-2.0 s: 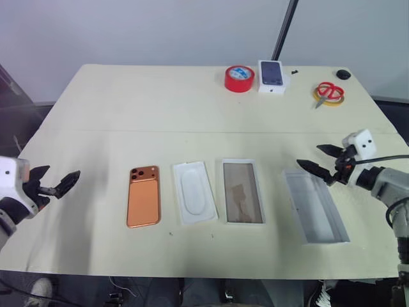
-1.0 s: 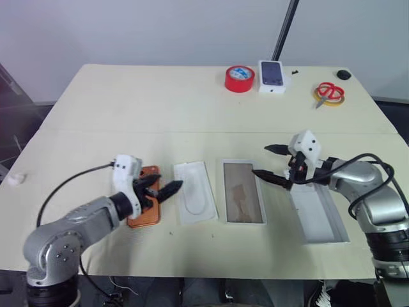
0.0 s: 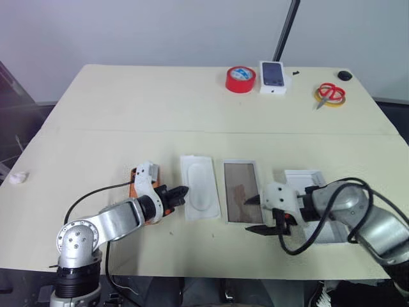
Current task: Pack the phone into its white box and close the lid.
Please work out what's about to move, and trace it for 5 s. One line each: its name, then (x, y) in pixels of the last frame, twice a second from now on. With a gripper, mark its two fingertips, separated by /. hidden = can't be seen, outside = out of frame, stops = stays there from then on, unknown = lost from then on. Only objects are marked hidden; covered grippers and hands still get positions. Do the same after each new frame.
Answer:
orange phone: (144, 196) (144, 196) (144, 196) (144, 196) (144, 196) (144, 196) (144, 196) (144, 196) (156, 193) (153, 196) (158, 191)
white insert tray: (200, 187) (187, 166) (193, 161) (210, 172) (214, 177) stops
white box base with brown interior: (243, 191) (230, 184) (215, 178) stops
left gripper: (189, 188)/(185, 200) (175, 168)/(173, 173) (181, 161)/(179, 166) (202, 170)/(199, 174) (188, 162)/(184, 166) (153, 179)/(139, 173) (127, 188)/(102, 187) (148, 184)/(135, 190) (169, 185)/(151, 197) (164, 187)/(152, 195) (152, 186)/(148, 191)
right gripper: (245, 228)/(243, 203) (231, 218)/(233, 209) (222, 206)/(225, 194) (240, 199)/(243, 175) (233, 174)/(234, 166) (213, 166)/(214, 163) (195, 168)/(197, 165) (174, 187)/(174, 183) (172, 189)/(173, 185) (170, 191)/(171, 187) (174, 184)/(175, 180)

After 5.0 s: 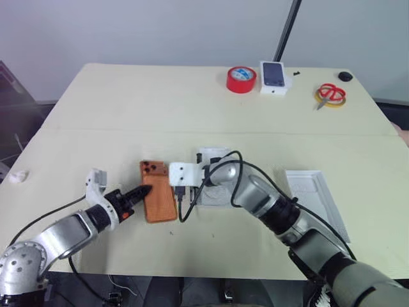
orange phone: (158, 191) (173, 161) (205, 169) (211, 175) (218, 179) (234, 182) (249, 185) (257, 189) stops
white box base with brown interior: (215, 178) (215, 178) (215, 178) (215, 178) (218, 179) (234, 183) (250, 187) (257, 190) stops
white box lid with orange phone picture: (316, 207) (316, 207) (316, 207) (316, 207) (317, 207) (319, 208) (321, 209) (321, 209) (321, 209) (321, 209) (271, 170)
left gripper: (152, 186)/(148, 191) (166, 157)/(162, 162) (199, 165)/(196, 169) (192, 163)/(189, 167) (184, 160)/(182, 164) (207, 172)/(205, 175) (229, 184)/(228, 187) (222, 186)/(220, 188) (211, 194)/(210, 197) (213, 210)/(212, 212) (201, 186)/(199, 188)
right gripper: (174, 184)/(175, 180) (216, 156)/(217, 153) (256, 170)/(257, 168) (254, 169)/(255, 167) (250, 171)/(251, 169) (258, 178)/(259, 175) (267, 185)/(267, 182) (280, 193)/(284, 178) (288, 203)/(294, 191) (291, 209)/(295, 206) (257, 168)/(261, 169)

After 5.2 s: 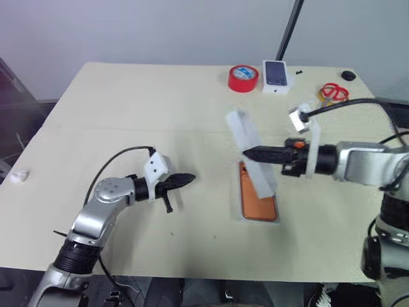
white box lid with orange phone picture: (251, 154) (221, 174) (230, 175) (238, 179) (242, 183) (250, 186) (257, 188) stops
left gripper: (196, 176)/(194, 178) (198, 173)/(196, 175) (221, 170)/(219, 173) (217, 165)/(216, 167) (210, 167)/(209, 169) (221, 172)/(220, 175) (233, 177)/(232, 180) (240, 182)/(239, 184) (245, 183)/(243, 185) (247, 184)/(246, 185) (171, 173)/(170, 176)
right gripper: (243, 152)/(247, 155) (210, 164)/(213, 167) (239, 153)/(241, 155) (262, 161)/(263, 161) (272, 174)/(272, 171) (275, 179)/(275, 176) (278, 184)/(278, 182) (279, 190)/(279, 188) (276, 204)/(276, 201) (273, 214)/(274, 212) (284, 179)/(285, 177)

